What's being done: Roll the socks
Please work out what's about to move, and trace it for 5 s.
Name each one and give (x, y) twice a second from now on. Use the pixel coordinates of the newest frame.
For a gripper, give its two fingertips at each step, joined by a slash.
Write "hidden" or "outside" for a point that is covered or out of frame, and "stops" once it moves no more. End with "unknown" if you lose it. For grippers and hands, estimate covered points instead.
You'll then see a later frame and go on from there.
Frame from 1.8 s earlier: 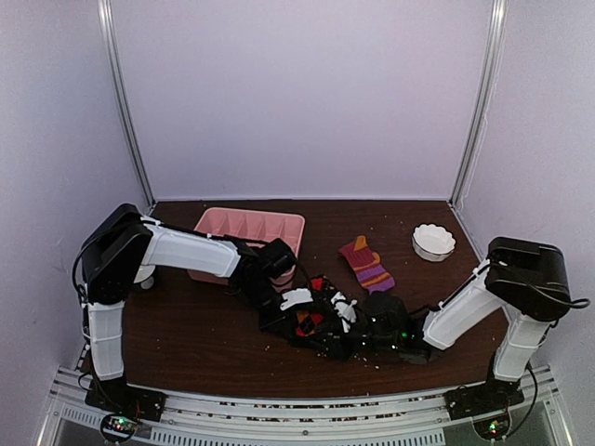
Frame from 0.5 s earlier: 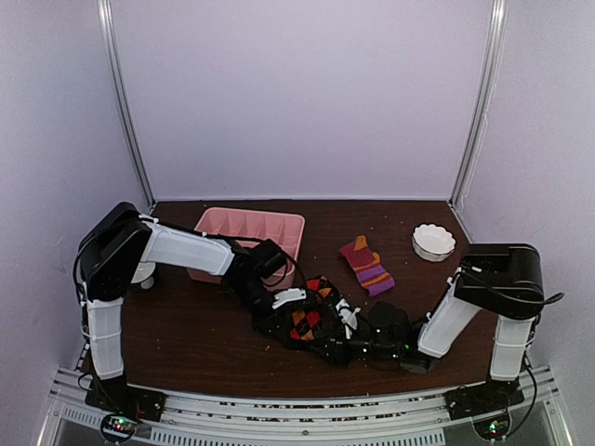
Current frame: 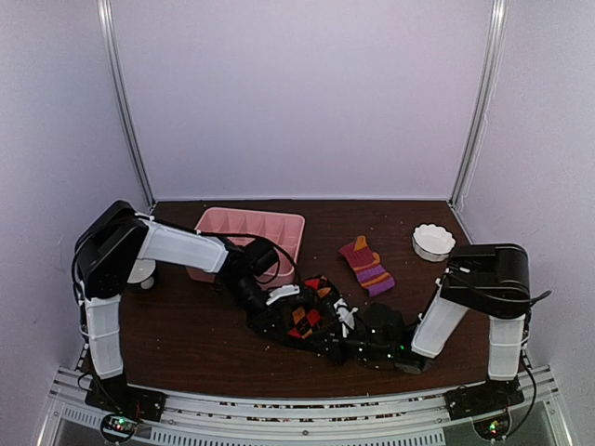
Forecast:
robot's left gripper: (286, 336)/(287, 342) (280, 318)/(276, 333) (293, 327)/(288, 340) (287, 338)/(281, 349) (288, 333)/(282, 347) (292, 335)/(287, 345) (290, 338)/(284, 349) (287, 345)/(287, 346) (279, 353)/(279, 354) (277, 351)/(277, 351) (276, 350)/(275, 350)
robot's right gripper: (306, 341)/(309, 339) (306, 338)/(306, 338) (302, 340)/(303, 340) (302, 340)/(303, 340) (302, 340)/(302, 340) (302, 341)/(302, 341) (302, 343)/(303, 343) (310, 342)/(318, 343) (345, 326)/(371, 317) (336, 344)/(358, 321) (294, 362)/(300, 341)

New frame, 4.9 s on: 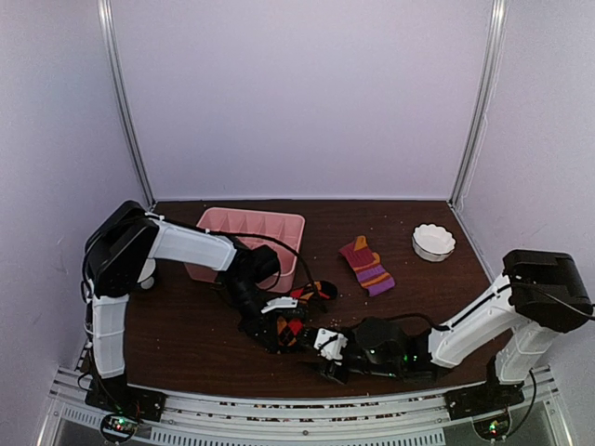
black argyle sock: (300, 314) (300, 314) (299, 314) (299, 314) (299, 314) (301, 314) (307, 318) (311, 320) (309, 321) stops
robot's left gripper: (276, 350)/(276, 350) (273, 351)/(273, 351) (272, 351)/(271, 353) (272, 351)/(271, 352) (272, 351)/(270, 353) (274, 327)/(271, 337) (299, 317)/(297, 326) (320, 307)/(320, 317) (291, 269)/(293, 290) (286, 319)/(278, 343) (285, 349)/(281, 359)
robot's right gripper: (299, 363)/(307, 341) (292, 364)/(294, 353) (290, 362)/(293, 350) (288, 361)/(290, 348) (287, 355)/(288, 347) (292, 358)/(292, 358) (306, 366)/(307, 366) (301, 367)/(301, 367) (296, 363)/(297, 362) stops

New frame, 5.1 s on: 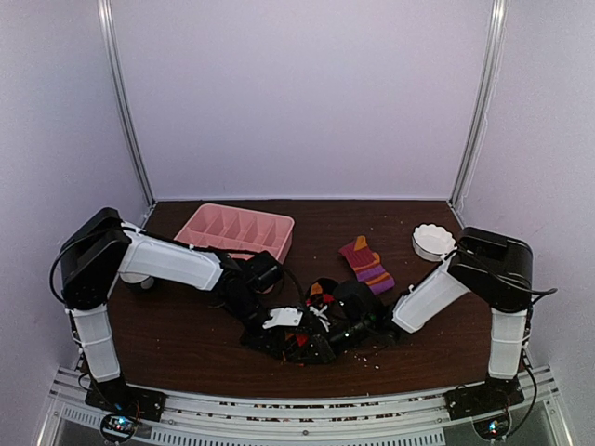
black argyle sock: (306, 322) (308, 321) (309, 321) (310, 319) (311, 317) (311, 316) (311, 316) (311, 315) stops
robot's left gripper: (284, 350)/(282, 357) (287, 347)/(283, 360) (286, 348)/(286, 350) (291, 346)/(291, 346) (286, 344)/(286, 344) (285, 344)/(285, 345) (286, 346)/(286, 346) (285, 347)/(285, 347) (281, 340)/(282, 346) (270, 317)/(268, 332) (289, 333)/(283, 348)
robot's right gripper: (298, 363)/(299, 362) (300, 360)/(301, 360) (302, 359)/(303, 359) (312, 355)/(316, 353) (326, 360)/(338, 351) (344, 341)/(375, 316) (297, 373)/(302, 347) (301, 357)/(302, 345) (299, 350)/(299, 349) stops

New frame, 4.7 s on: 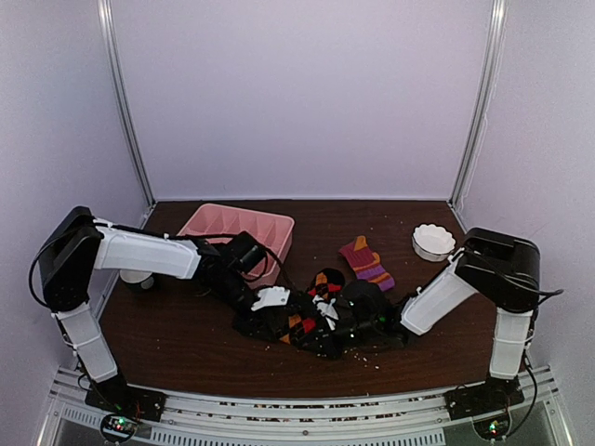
robot's left gripper: (280, 326)/(275, 341) (288, 332)/(283, 345) (287, 334)/(284, 341) (290, 340)/(289, 341) (280, 351)/(280, 351) (281, 348)/(281, 348) (284, 345)/(284, 345) (283, 344)/(283, 345) (279, 344)/(278, 347) (279, 339)/(278, 343) (280, 337)/(280, 338)
robot's right gripper: (300, 347)/(300, 347) (301, 348)/(301, 347) (301, 348)/(301, 347) (309, 355)/(317, 339) (341, 330)/(365, 314) (332, 361)/(349, 334) (302, 363)/(309, 342) (296, 356)/(299, 340) (295, 346)/(297, 338) (296, 350)/(297, 344) (310, 364)/(315, 349)

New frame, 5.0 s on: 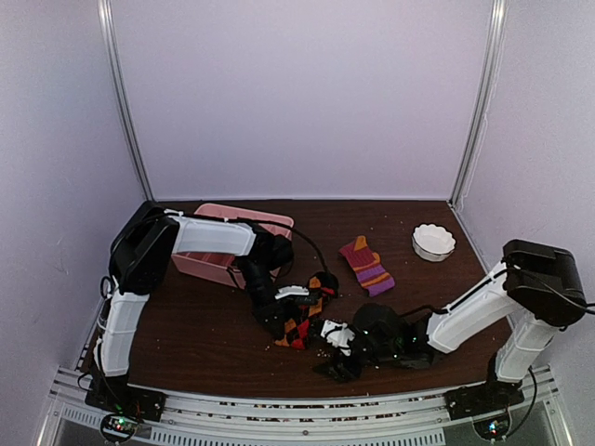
robot's left gripper: (280, 337)/(280, 338) (281, 338)/(281, 338) (281, 338)/(281, 338) (281, 338)/(281, 338) (281, 338)/(281, 338) (280, 337)/(281, 340) (270, 303)/(271, 313) (244, 247)/(253, 280) (281, 333)/(274, 347) (283, 329)/(276, 346) (286, 327)/(281, 341)
robot's right gripper: (314, 370)/(323, 344) (337, 341)/(360, 314) (294, 357)/(297, 341) (295, 354)/(297, 340) (291, 348)/(294, 334) (295, 344)/(296, 342) (299, 344)/(299, 342) (297, 340)/(298, 339) stops

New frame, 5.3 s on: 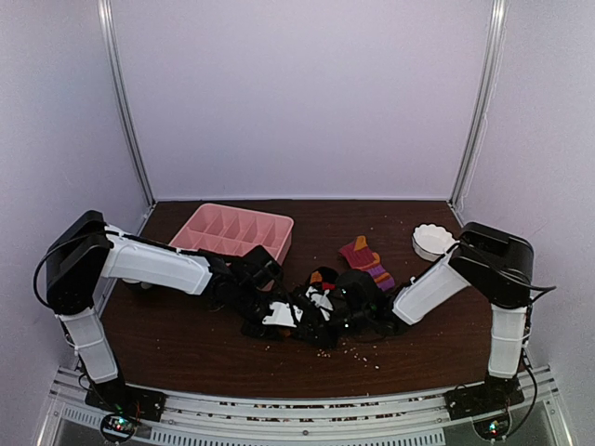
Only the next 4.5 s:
robot's left gripper: (286, 326)/(282, 339) (289, 332)/(289, 333) (281, 339)/(281, 340) (280, 344)/(280, 345) (280, 347)/(279, 347) (280, 347)/(280, 347) (280, 345)/(280, 346) (280, 340)/(279, 348) (274, 299)/(271, 320) (272, 322)/(265, 342)
robot's right gripper: (299, 339)/(299, 338) (302, 340)/(303, 338) (334, 341)/(341, 331) (352, 295)/(383, 280) (359, 316)/(387, 296) (327, 367)/(338, 342) (290, 355)/(293, 341) (289, 348)/(290, 345) (294, 347)/(295, 344) (293, 342)/(294, 340)

